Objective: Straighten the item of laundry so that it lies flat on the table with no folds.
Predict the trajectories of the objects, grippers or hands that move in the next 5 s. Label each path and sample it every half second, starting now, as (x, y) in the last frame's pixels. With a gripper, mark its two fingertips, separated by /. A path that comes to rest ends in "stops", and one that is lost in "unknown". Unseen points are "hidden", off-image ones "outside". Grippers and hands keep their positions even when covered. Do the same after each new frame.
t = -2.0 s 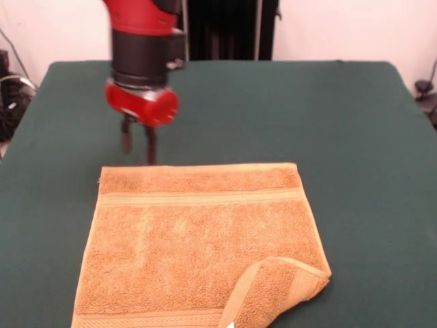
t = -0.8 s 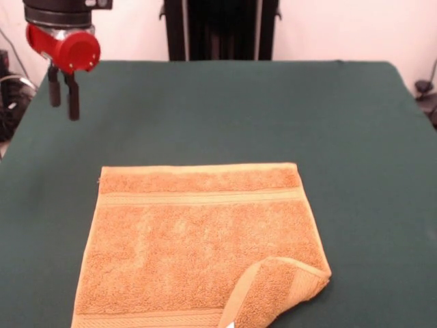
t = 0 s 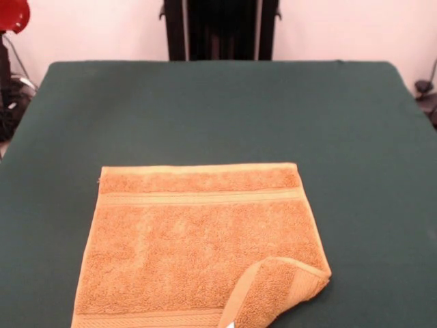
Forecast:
gripper: (7, 89)/outside outside (25, 119)/(8, 107) (65, 144)/(42, 131) (96, 182)/(71, 167) (120, 213)/(95, 197) (109, 222)/(86, 205) (115, 220)/(92, 203) (136, 202)/(111, 185) (161, 190)/(132, 174) (169, 192)/(140, 176)

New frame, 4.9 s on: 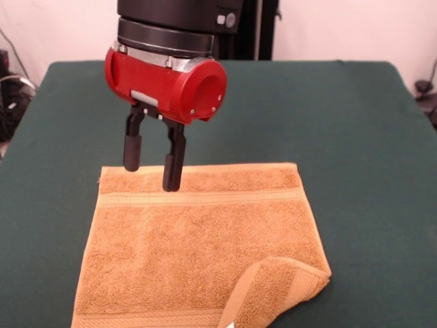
gripper: (169, 191)/(141, 175) (163, 200)/(135, 185) (178, 220)/(152, 205) (210, 236)/(185, 221) (242, 250)/(217, 236) (245, 256)/(220, 243) (241, 262)/(216, 248) (240, 276)/(215, 261) (244, 287)/(218, 272) (244, 292)/(218, 275) (245, 295)/(219, 277)

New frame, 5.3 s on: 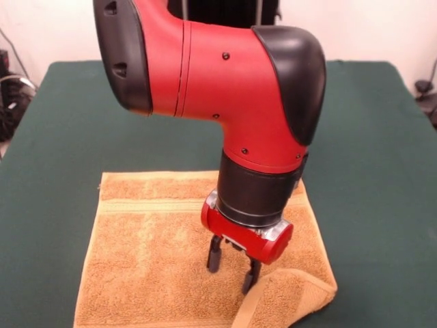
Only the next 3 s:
gripper: (248, 295)/(222, 277) (260, 296)/(233, 278) (297, 296)/(268, 277) (319, 307)/(287, 289) outside/(284, 312) outside outside

